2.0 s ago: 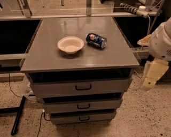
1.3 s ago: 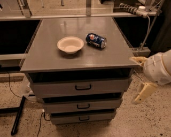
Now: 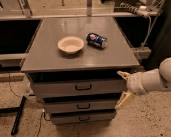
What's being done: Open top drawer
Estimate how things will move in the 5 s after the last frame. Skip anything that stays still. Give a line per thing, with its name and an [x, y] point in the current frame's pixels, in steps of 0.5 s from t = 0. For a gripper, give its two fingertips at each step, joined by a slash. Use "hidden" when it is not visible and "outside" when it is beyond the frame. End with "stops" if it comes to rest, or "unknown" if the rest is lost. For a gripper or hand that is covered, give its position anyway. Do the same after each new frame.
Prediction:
grey top drawer: [81, 71] [81, 71] [81, 71] [81, 71] [81, 71] [81, 72] [81, 74] [81, 75] stops
robot gripper with tan fingers: [117, 72]/[116, 108] [115, 71]/[113, 106] [112, 70]/[110, 103] [110, 70]/[109, 102] [110, 71]/[109, 100] [110, 73]/[109, 97] [110, 77]/[109, 93] [110, 81]/[109, 92] [110, 81]/[109, 92] [110, 81]/[109, 93] [112, 79]/[111, 98]

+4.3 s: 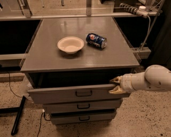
robot gripper with tan fingers: [110, 81]/[109, 92] [112, 80]/[110, 96] [115, 87]/[116, 103] [120, 98]/[122, 111] [122, 102]/[125, 113] [120, 89]/[124, 117] [116, 72]/[122, 111] [115, 72]/[120, 109] [112, 70]/[117, 104] [115, 74]/[120, 106] [115, 78]/[118, 102]

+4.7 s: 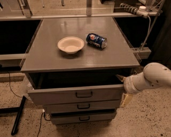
grey top drawer: [81, 77] [81, 77] [81, 79] [81, 81] [81, 81] [81, 82] [81, 82] [82, 83] [82, 85] [82, 87] [82, 88]
robot gripper with tan fingers: [116, 75]/[121, 107] [114, 80]/[116, 100] [115, 85]/[116, 99] [116, 88]/[117, 100] [115, 89]/[117, 101] [116, 89]/[117, 101] [116, 88]/[117, 101] [117, 89]/[118, 103] [118, 93]/[120, 105] [118, 95]/[121, 107] [119, 97]/[121, 109]

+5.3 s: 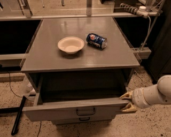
grey top drawer: [82, 89] [82, 89] [82, 91] [82, 92] [82, 94] [82, 96] [82, 96] [82, 96] [83, 97] [83, 96] [83, 98]
robot gripper with tan fingers: [119, 98]/[121, 110] [119, 98]/[121, 111] [120, 99]/[123, 112] [122, 100]/[125, 115] [123, 104]/[125, 118] [124, 106]/[126, 119] [124, 106]/[126, 120] [124, 106]/[126, 120] [124, 106]/[127, 123] [124, 101]/[131, 130] [125, 103]/[129, 123]

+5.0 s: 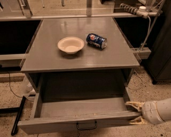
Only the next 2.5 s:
grey top drawer: [83, 98] [83, 100] [83, 101] stops
robot gripper with tan fingers: [125, 103]/[129, 123] [127, 111]/[130, 125] [127, 112]/[130, 126] [128, 114]/[132, 129] [128, 113]/[131, 128] [128, 112]/[131, 128]

